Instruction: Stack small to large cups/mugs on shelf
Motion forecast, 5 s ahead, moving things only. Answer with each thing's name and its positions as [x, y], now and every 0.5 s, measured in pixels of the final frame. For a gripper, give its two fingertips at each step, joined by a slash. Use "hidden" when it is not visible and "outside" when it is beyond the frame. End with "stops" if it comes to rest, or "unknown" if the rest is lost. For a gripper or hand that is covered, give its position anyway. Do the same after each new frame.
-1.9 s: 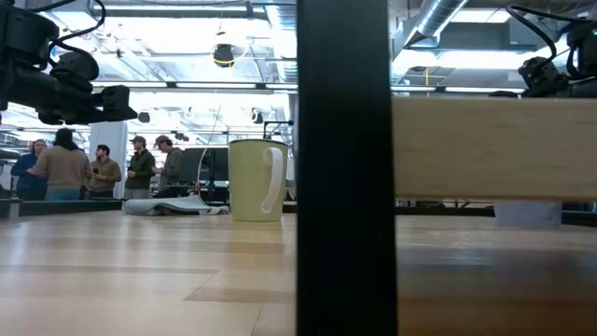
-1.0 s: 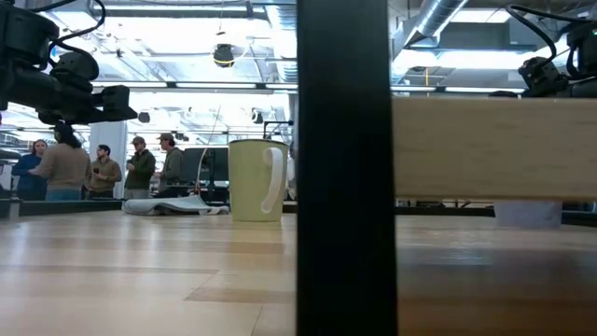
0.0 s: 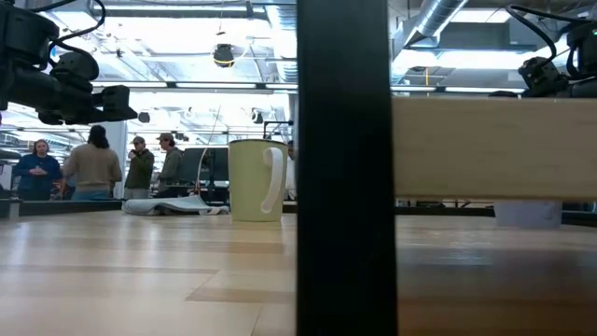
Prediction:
robot's right gripper: [481, 136]/[494, 136] [481, 136]/[494, 136] [481, 136]/[494, 136] [481, 136]/[494, 136] [481, 129]/[494, 132] [473, 89]/[482, 94] [441, 30]/[445, 38] [380, 2]/[383, 13] outside/[338, 10] [318, 26]/[328, 48] [300, 33]/[315, 60]

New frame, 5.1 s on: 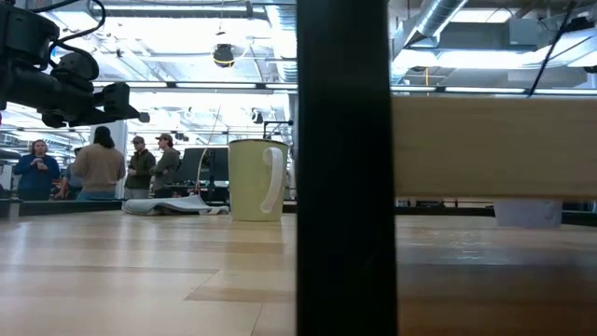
robot's right gripper: [295, 55]/[313, 79] [274, 110]/[297, 129] [263, 147]/[289, 161] [254, 149]/[280, 164] [255, 150]/[280, 164] [256, 150]/[282, 165] [258, 159]/[285, 172] [250, 177]/[278, 189] [244, 169]/[271, 181] [245, 168]/[272, 180] [262, 176]/[288, 183]

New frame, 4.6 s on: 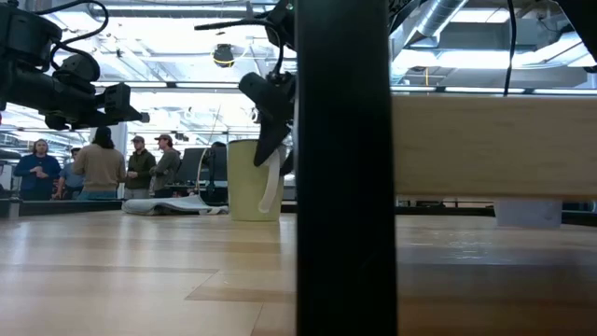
green mug with white handle: [257, 180] [257, 180] [258, 180] [258, 180] [256, 179] [256, 163] [281, 129] [321, 89] [360, 54] [400, 36] [447, 24]
robot's left gripper: [120, 123]/[142, 120] [120, 123]/[142, 120] [120, 123]/[142, 120] [120, 123]/[142, 120] [120, 123]/[142, 120] [120, 123]/[142, 120] [126, 125]/[146, 121] [130, 131]/[149, 126] stops
robot's right gripper: [254, 174]/[281, 183] [262, 176]/[288, 183] [270, 178]/[281, 181] [274, 180]/[281, 181] [275, 180]/[281, 180] [275, 154]/[280, 154] [294, 114]/[300, 115] [337, 64]/[343, 66] [374, 38]/[383, 44] outside outside

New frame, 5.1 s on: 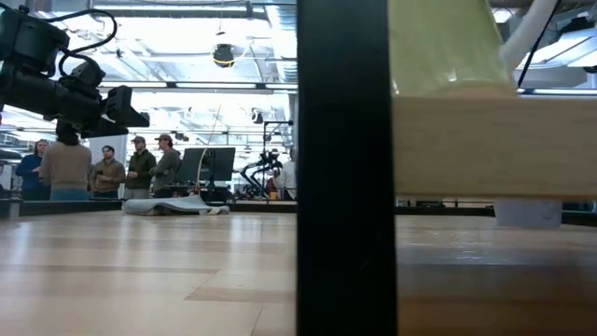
green mug with white handle: [449, 26] [450, 28] [453, 28] [464, 25] [464, 24] [469, 20] [474, 23] [477, 34] [479, 40] stops
robot's right gripper: outside outside/[500, 5] outside outside/[540, 0] outside outside outside outside outside outside outside

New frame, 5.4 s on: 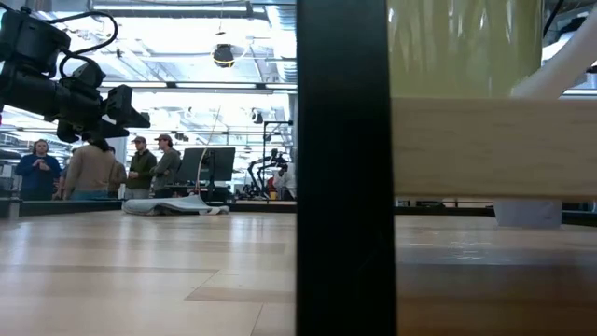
green mug with white handle: [474, 38] [463, 37] [454, 36] stops
robot's right gripper: outside outside outside outside outside outside outside outside outside [416, 12]/[420, 23] [393, 58]/[393, 67]

